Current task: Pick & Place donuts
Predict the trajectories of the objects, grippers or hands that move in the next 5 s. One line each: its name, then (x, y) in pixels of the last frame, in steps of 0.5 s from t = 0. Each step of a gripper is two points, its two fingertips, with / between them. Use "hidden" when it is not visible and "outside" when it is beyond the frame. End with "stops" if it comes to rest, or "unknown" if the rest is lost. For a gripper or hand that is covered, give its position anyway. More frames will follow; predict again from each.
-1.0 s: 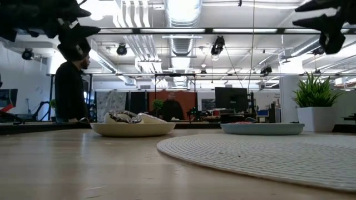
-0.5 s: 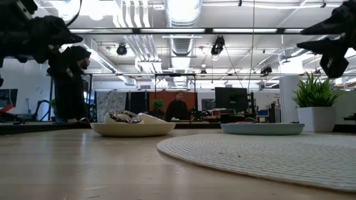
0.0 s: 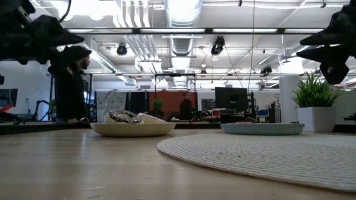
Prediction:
robot's left gripper: (89, 57)/(84, 47) (89, 68)/(86, 59) (89, 59)/(85, 50) (87, 54)/(80, 49) stops
robot's right gripper: (300, 45)/(297, 53) (300, 45)/(297, 54) (300, 45)/(297, 54) (300, 45)/(297, 54) (300, 45)/(297, 54) (300, 45)/(297, 54) (300, 45)/(297, 53) (294, 22)/(286, 29) (289, 41)/(282, 45) (294, 40)/(286, 45) (295, 41)/(287, 46)

